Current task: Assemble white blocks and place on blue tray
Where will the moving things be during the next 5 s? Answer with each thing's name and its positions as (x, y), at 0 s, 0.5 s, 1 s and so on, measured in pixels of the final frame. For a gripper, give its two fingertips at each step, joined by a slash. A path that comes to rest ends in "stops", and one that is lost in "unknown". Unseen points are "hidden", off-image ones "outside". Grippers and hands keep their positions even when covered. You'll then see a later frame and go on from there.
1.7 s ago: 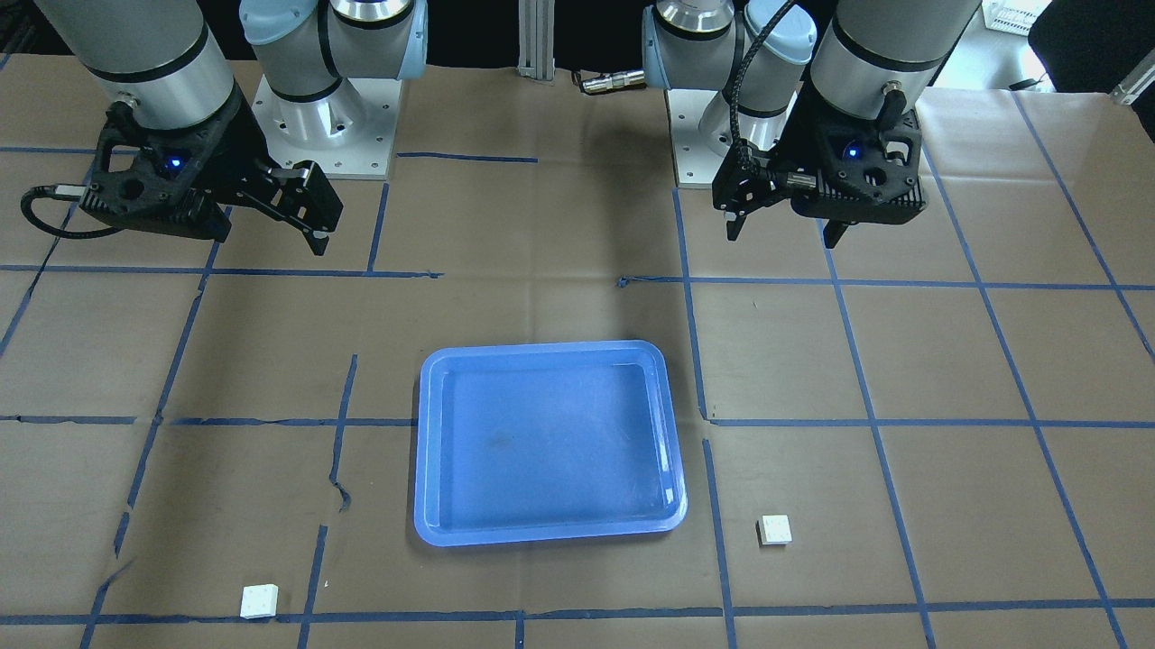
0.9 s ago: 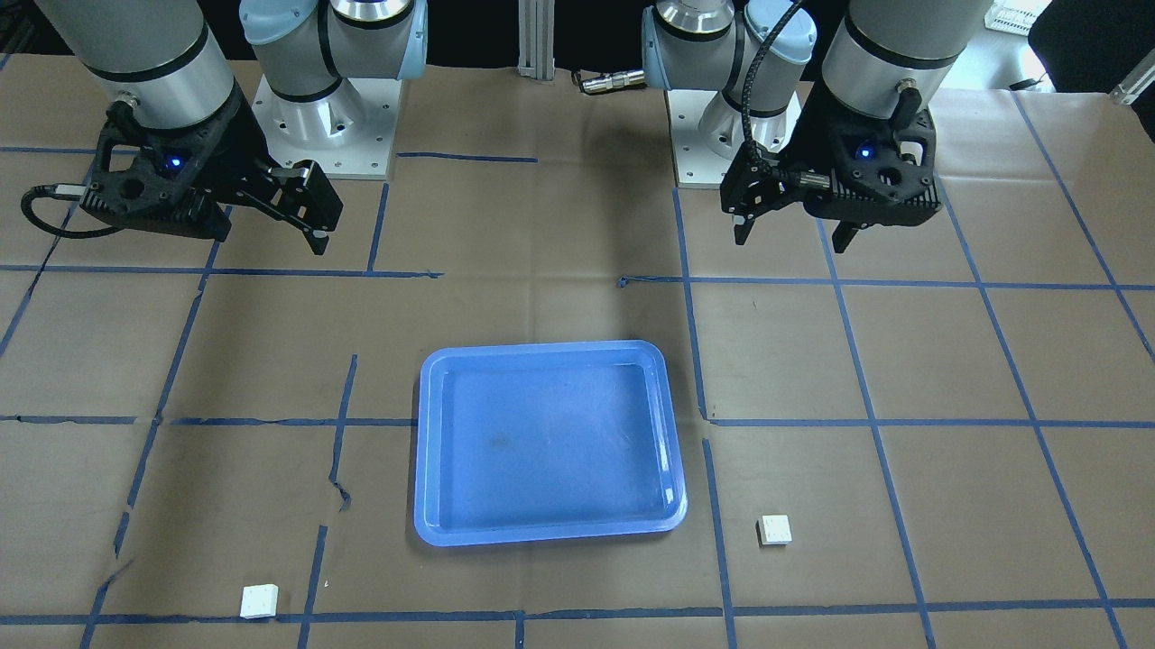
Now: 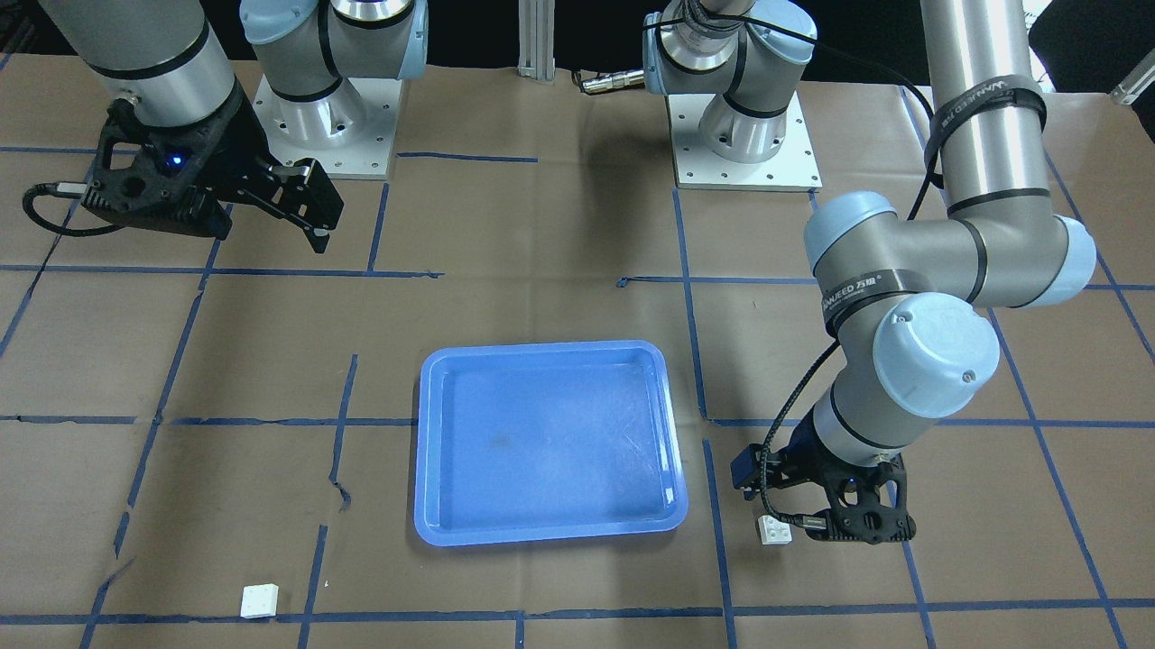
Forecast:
small white block: (774, 530) (774, 530) (746, 518) (701, 497) (656, 477) (605, 453) (572, 437) stops
robot's left gripper: (825, 490)/(750, 489) (812, 529)/(744, 530) (802, 528)/(742, 528) (787, 535)/(761, 531) (706, 495)/(680, 480) (598, 460)/(589, 435) (571, 446)/(570, 423) (563, 452)/(560, 409) (616, 420)/(594, 357) (744, 301)/(681, 253) (808, 258)/(720, 243)
robot's right gripper: (320, 247)/(232, 235) (322, 245)/(230, 243) (301, 265)/(208, 296) (255, 316)/(181, 385) (178, 410)/(135, 506) (143, 472)/(106, 574) (167, 519)/(134, 617) (211, 533)/(192, 620) (241, 548)/(228, 628) (252, 551)/(242, 628) (256, 557)/(248, 619)

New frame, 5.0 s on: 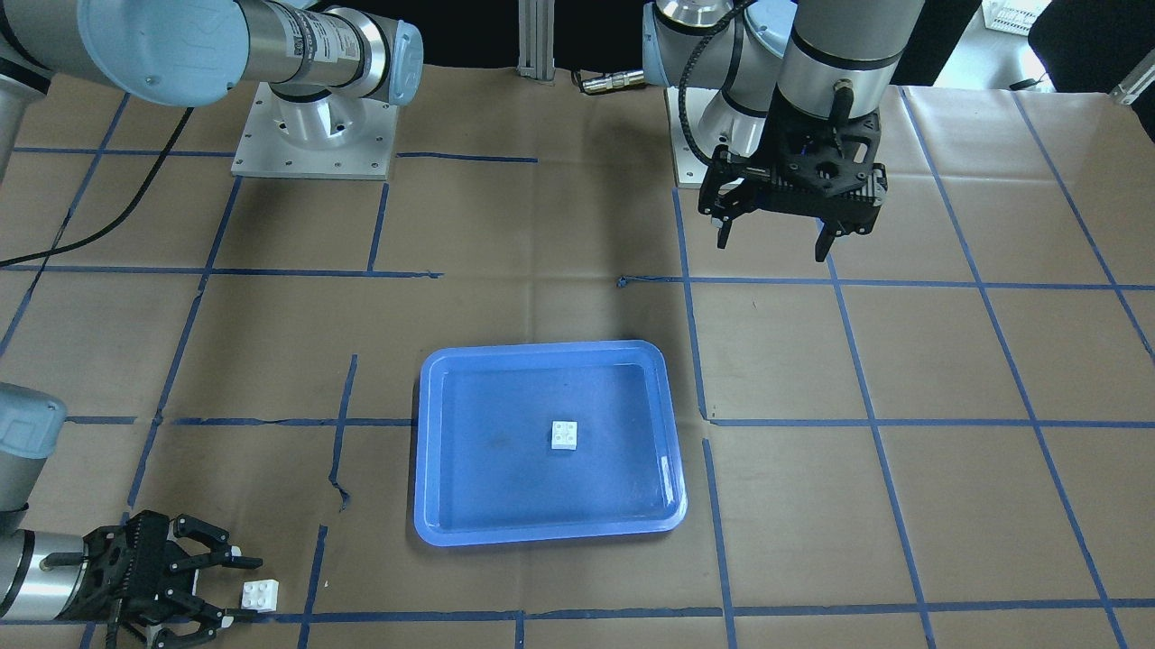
small white block: (260, 597) (262, 590) (255, 558) (269, 519) (352, 464) (428, 452) (504, 439) (525, 436) (530, 435) stops
robot's right gripper: (257, 558)/(249, 618) (259, 574)/(255, 604) (242, 569)/(236, 600) (262, 498)/(255, 531) (366, 447)/(360, 476) (479, 431)/(474, 456) (519, 423)/(515, 446) (529, 420)/(526, 443) stops

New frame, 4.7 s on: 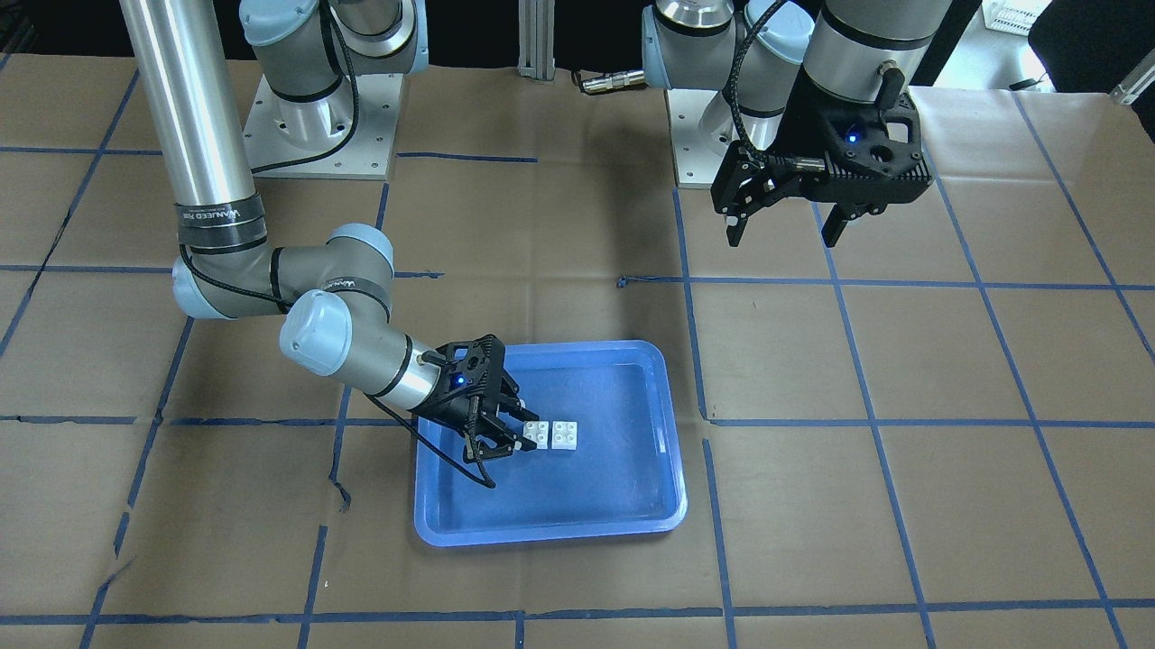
robot's right gripper: (534, 421)/(532, 444) (537, 420)/(535, 443) (538, 419)/(536, 442) (539, 419)/(537, 442) (538, 422)/(536, 445) (538, 424)/(536, 447) (539, 422)/(537, 445) (539, 422)/(537, 445) (539, 416)/(535, 451) (538, 415)/(528, 468) (518, 426)/(489, 493)

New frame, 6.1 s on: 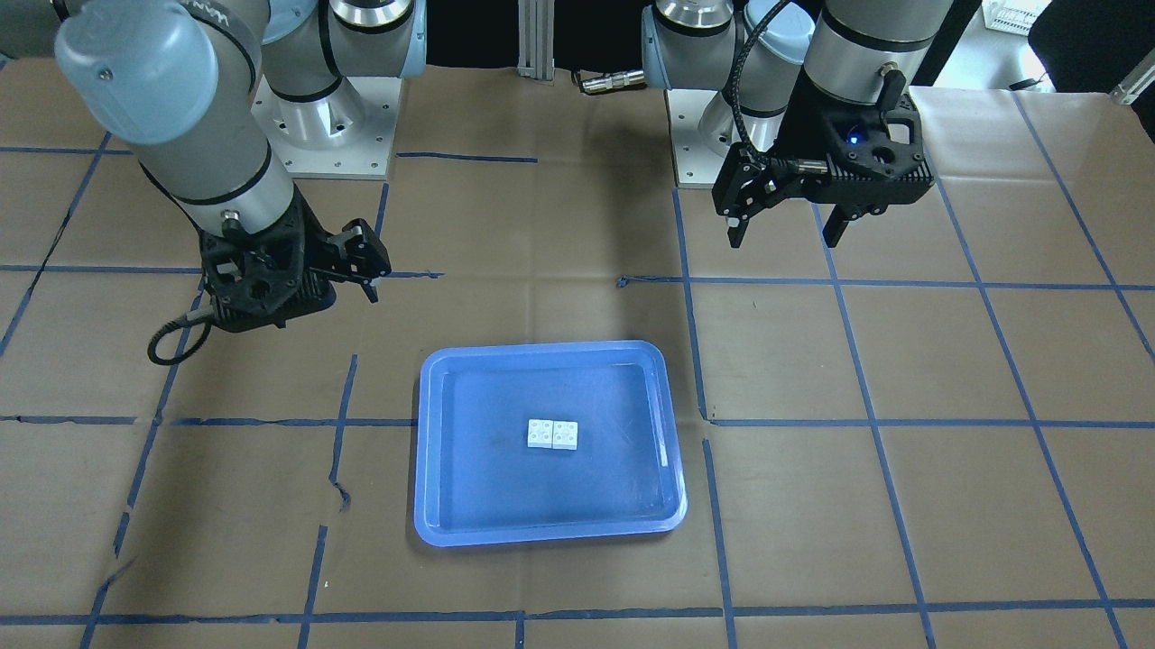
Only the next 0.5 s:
robot's right gripper: (373, 298)/(289, 322) (332, 231)/(243, 234)

